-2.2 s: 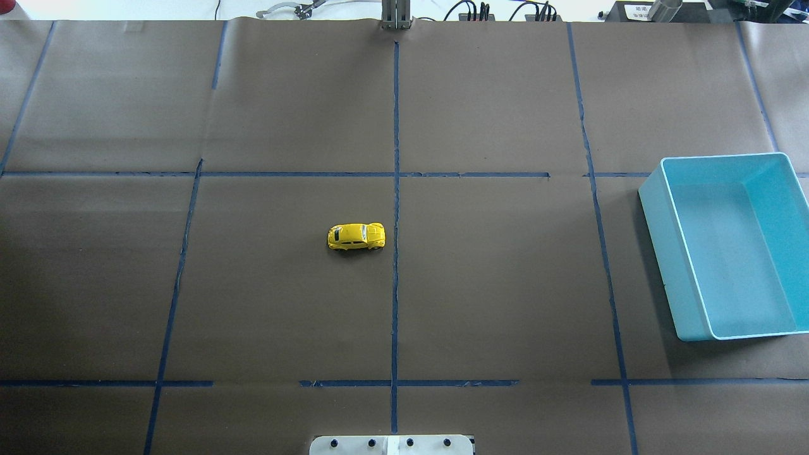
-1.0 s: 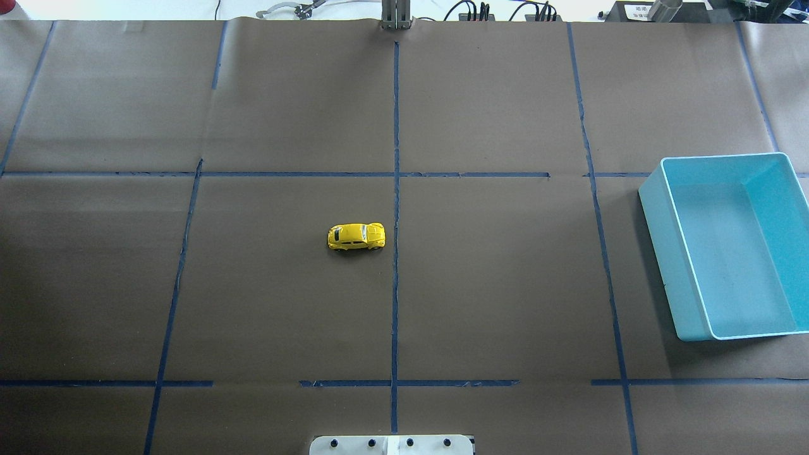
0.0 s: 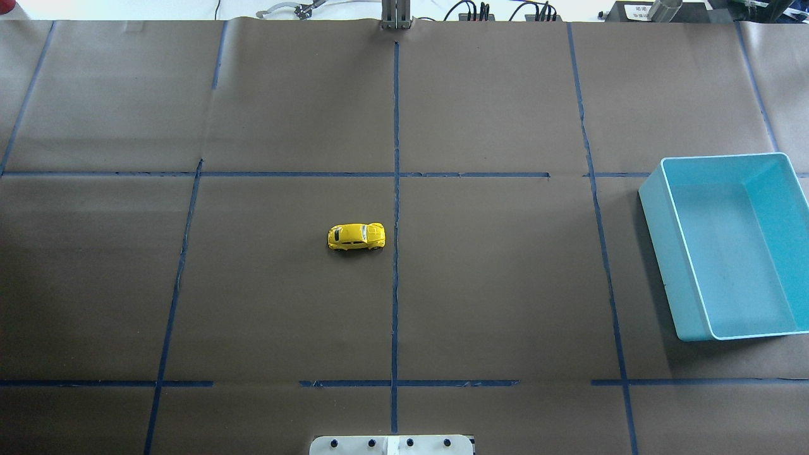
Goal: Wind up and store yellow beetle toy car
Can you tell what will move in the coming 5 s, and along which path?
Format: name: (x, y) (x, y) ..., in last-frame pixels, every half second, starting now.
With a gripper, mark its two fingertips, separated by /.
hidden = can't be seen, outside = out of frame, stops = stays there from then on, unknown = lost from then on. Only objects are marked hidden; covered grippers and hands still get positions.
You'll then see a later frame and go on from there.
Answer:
robot's left gripper: outside outside (98, 119)/(127, 155) (200, 147)/(204, 192) (275, 165)/(271, 210) (319, 185)/(314, 229) (331, 196)/(329, 238) (336, 196)/(334, 238) (342, 203)/(341, 245) (344, 208)/(344, 250) (347, 211)/(347, 253)

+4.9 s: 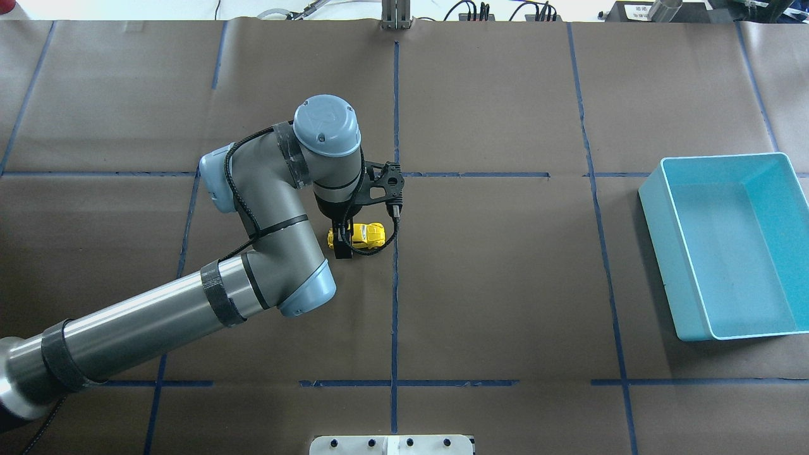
yellow beetle toy car: (356, 236) (356, 236) (356, 237) (357, 237) (357, 232) (361, 230) (368, 229) (374, 229) (373, 229) (357, 232) (340, 235)
robot's left gripper: (345, 210)/(345, 252) (352, 215)/(353, 257) (355, 220)/(356, 256) (357, 228)/(357, 249) (357, 221)/(357, 241) (361, 217)/(362, 238) (369, 216)/(369, 237) (374, 217)/(373, 238) (374, 218)/(373, 239) (366, 221)/(365, 241) (345, 225)/(344, 246)

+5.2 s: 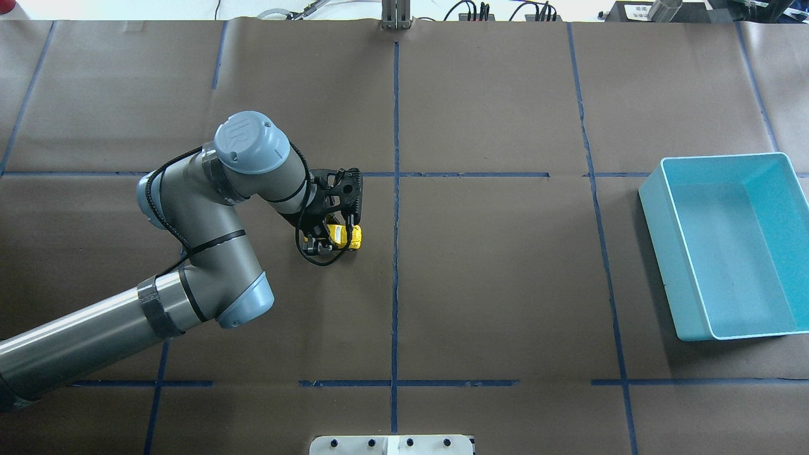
yellow beetle toy car: (332, 236) (315, 236) (298, 236) (348, 239) (436, 243) (524, 247) (534, 248) (539, 248) stops
robot's left gripper: (335, 226)/(333, 247) (317, 227)/(314, 248) (286, 224)/(282, 246) (273, 212)/(266, 254) (270, 205)/(264, 248) (242, 197)/(243, 243) (152, 161)/(170, 205) (50, 133)/(87, 166) outside outside outside
robot's right gripper: outside outside outside outside outside outside outside outside outside outside (723, 180)/(757, 146)

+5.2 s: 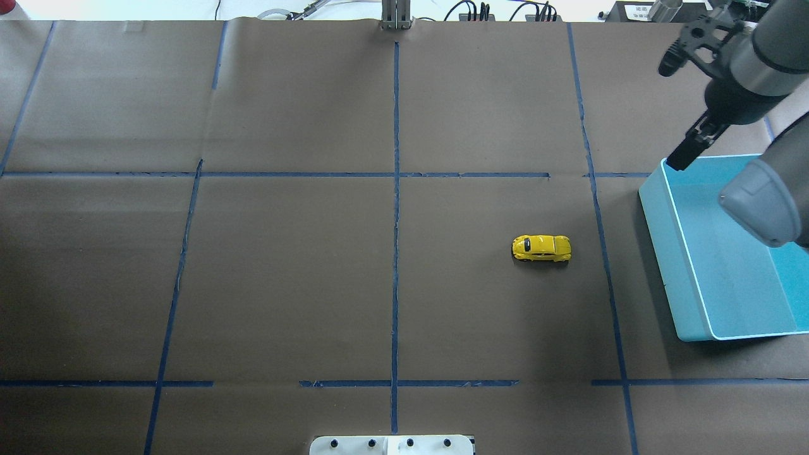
yellow beetle toy car: (541, 248) (541, 248) (541, 248) (541, 248) (541, 248) (541, 248) (541, 248) (541, 248) (545, 244) (572, 230) (657, 219)
robot's right gripper: (673, 169)/(707, 130) (616, 184)/(630, 133) (591, 211)/(593, 160) (589, 217)/(586, 166) (566, 230)/(559, 182) (553, 243)/(546, 197) (551, 257)/(544, 213) (548, 266)/(541, 223) (544, 256)/(540, 235) (560, 237)/(557, 215) (645, 225)/(640, 200)

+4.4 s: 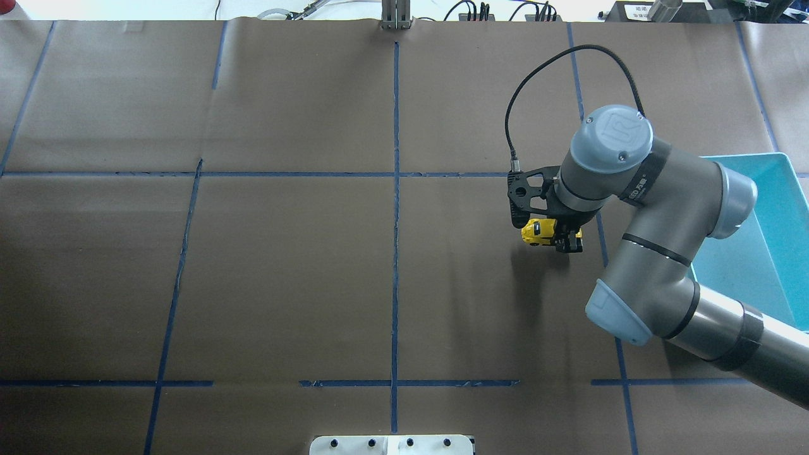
yellow beetle toy car: (552, 233) (638, 221) (727, 224) (761, 249) (759, 259) (740, 269) (722, 274) stops
robot's right gripper: (554, 241)/(550, 220) (617, 226)/(613, 202) (732, 235)/(725, 210) (771, 261)/(763, 237) (771, 268)/(764, 245) (748, 275)/(740, 254) (740, 285)/(724, 246) (761, 272)/(747, 224) outside outside outside

